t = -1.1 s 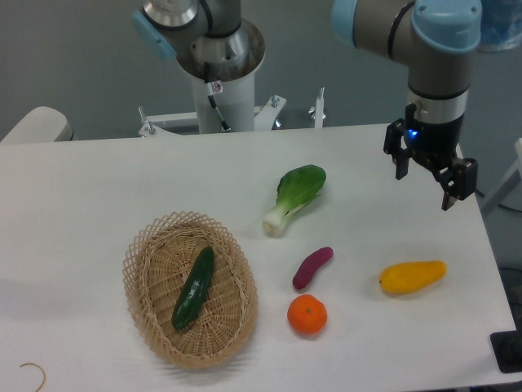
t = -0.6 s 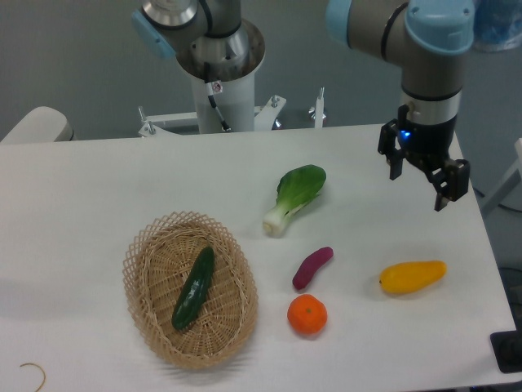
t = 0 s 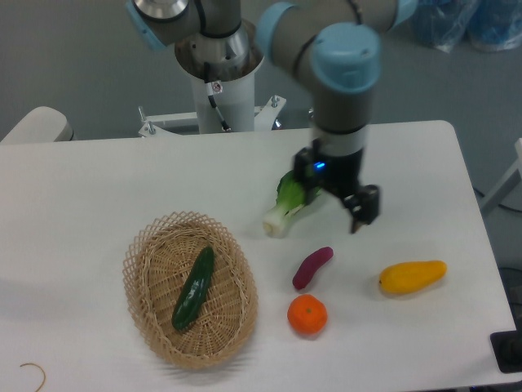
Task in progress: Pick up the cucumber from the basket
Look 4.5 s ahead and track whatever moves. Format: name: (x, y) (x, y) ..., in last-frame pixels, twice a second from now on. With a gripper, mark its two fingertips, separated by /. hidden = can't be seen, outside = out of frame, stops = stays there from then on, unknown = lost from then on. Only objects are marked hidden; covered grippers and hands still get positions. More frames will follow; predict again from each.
green cucumber: (193, 288) (193, 288) (193, 288) (193, 288) (193, 288) (193, 288) (197, 290) (212, 291) (300, 277) (380, 242)
gripper: (356, 227)/(314, 201) (257, 249)/(211, 234) (228, 281)/(184, 268) (222, 288)/(180, 274) (222, 290)/(181, 276) (218, 288)/(177, 274) (207, 286)/(193, 281) (214, 290)/(200, 285) (306, 276)/(290, 270) (401, 239)/(385, 231)

